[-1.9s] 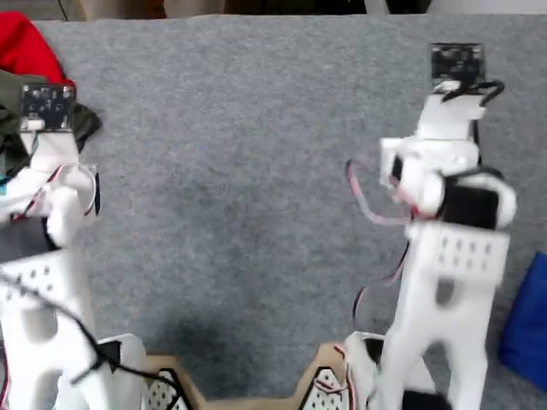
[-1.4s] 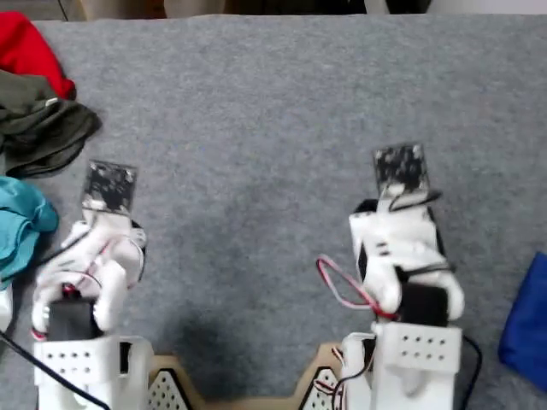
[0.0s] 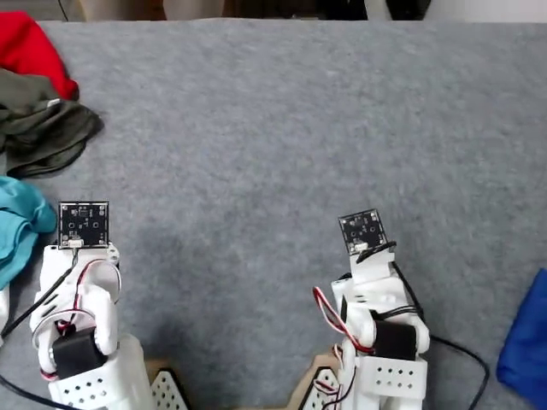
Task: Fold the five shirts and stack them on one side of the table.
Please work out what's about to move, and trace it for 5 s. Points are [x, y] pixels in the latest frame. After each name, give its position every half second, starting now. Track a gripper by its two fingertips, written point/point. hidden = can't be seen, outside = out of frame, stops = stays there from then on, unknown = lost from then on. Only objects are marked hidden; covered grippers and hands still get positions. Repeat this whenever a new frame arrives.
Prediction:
teal shirt: [15, 226] [15, 226] [15, 226] [15, 226] [15, 226] [15, 226] [19, 202] [127, 196] [226, 209] [247, 211] [250, 206]
left gripper: [91, 272]/[103, 272] outside outside outside outside outside [15, 134]/[23, 131] [129, 146]/[138, 145] [236, 161]/[259, 162] [175, 175]/[215, 165] [74, 202]/[121, 185]
right gripper: [344, 277]/[368, 274] [343, 277]/[367, 274] [342, 277]/[366, 275] [342, 278]/[366, 275] [341, 278]/[365, 275] [340, 278]/[364, 275] [340, 278]/[364, 275] [354, 275]/[379, 276] [375, 268]/[403, 273] [368, 243]/[400, 255] [336, 212]/[374, 217]

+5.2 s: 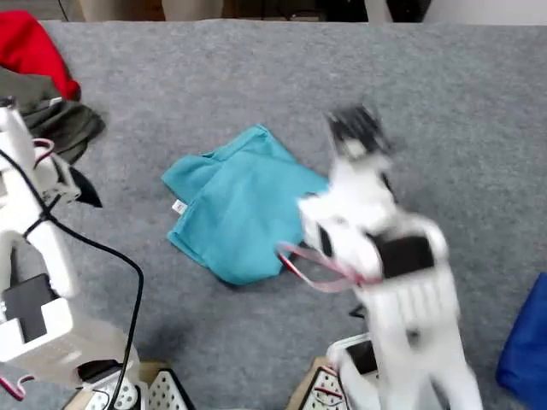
teal shirt: [250, 206] [250, 206] [250, 206] [250, 206] [250, 206] [250, 206] [248, 202] [246, 197] [253, 184] [280, 173] [301, 183]
left gripper: [56, 222]/[102, 207] [9, 255]/[50, 231] [0, 278]/[23, 248] [0, 278]/[23, 248] [0, 278]/[23, 248] [0, 278]/[23, 248] [0, 276]/[26, 246] [0, 273]/[29, 244] [20, 253]/[56, 230] [90, 214]/[134, 207] [161, 196]/[200, 198]
right gripper: [320, 202]/[359, 195] [184, 208]/[210, 184] [157, 223]/[190, 205] [159, 226]/[190, 206] [165, 224]/[193, 206] [172, 220]/[197, 204] [176, 198]/[195, 187] [181, 176]/[194, 169] [243, 133]/[252, 129] [376, 111]/[384, 111] [443, 165]/[451, 170]

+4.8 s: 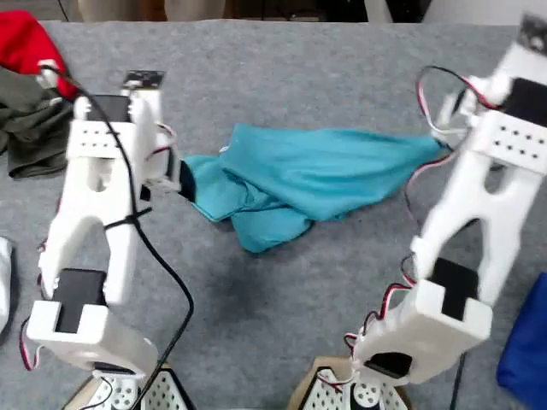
teal shirt: [302, 180] [301, 186] [297, 186] [272, 176] [227, 127] [104, 163] [137, 188] [209, 214] [211, 236] stops
left gripper: [150, 198]/[193, 202] [176, 193]/[209, 190] [182, 188]/[190, 188] [134, 143]/[142, 142] [50, 56]/[59, 53] [7, 79]/[15, 75] [126, 70]/[135, 70] [261, 112]/[284, 114] [186, 153]/[223, 150] [101, 206]/[133, 202] [103, 251]/[124, 248]
right gripper: [442, 147]/[450, 150] [444, 192]/[452, 199] [439, 197]/[448, 205] [441, 193]/[449, 201] [449, 172]/[457, 179] [436, 163]/[445, 169] [440, 168]/[457, 175] [463, 185]/[491, 193] [417, 183]/[448, 178] [324, 179]/[353, 164] [277, 191]/[304, 179]

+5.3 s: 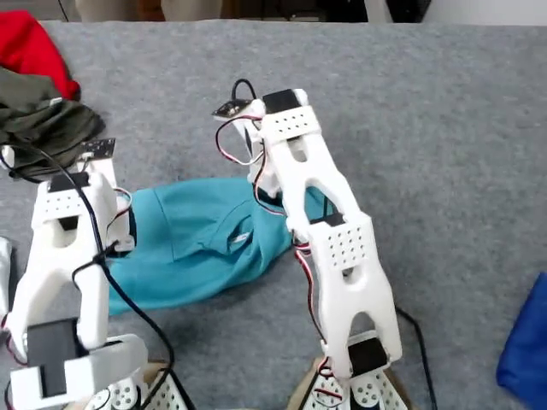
teal shirt: [214, 236] [217, 223] [238, 183] [260, 201] [268, 208] stops
left gripper: [114, 255]/[127, 254] [110, 227]/[124, 223] [109, 221]/[124, 217] [120, 232]/[137, 228] [140, 244]/[159, 239] [140, 239]/[160, 235] [141, 235]/[161, 231] [141, 230]/[162, 226] [142, 229]/[162, 226] stops
right gripper: [268, 202]/[295, 192] [285, 185]/[296, 183] [344, 129]/[354, 126] [379, 145]/[392, 143] [404, 150]/[427, 148] [403, 158]/[426, 154] [402, 165]/[424, 160] [401, 173]/[423, 167] [386, 198]/[408, 191] [375, 219]/[395, 211] [376, 220]/[393, 213]

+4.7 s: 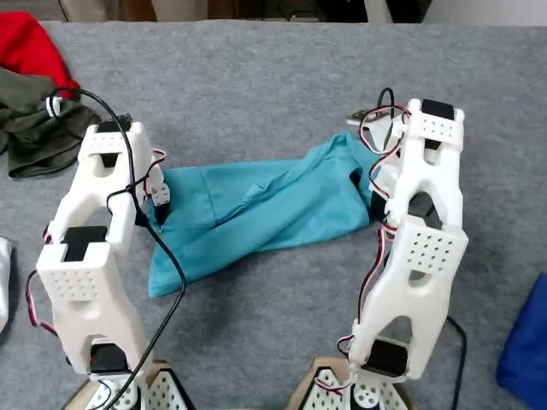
left gripper: [142, 226]/[162, 225] [145, 225]/[158, 225] [145, 225]/[158, 225] [146, 225]/[158, 225] [146, 225]/[158, 225] [146, 225]/[158, 225] [138, 222]/[149, 222] [131, 220]/[140, 219] [123, 218]/[132, 216] [134, 218]/[143, 216] [134, 218]/[143, 216]

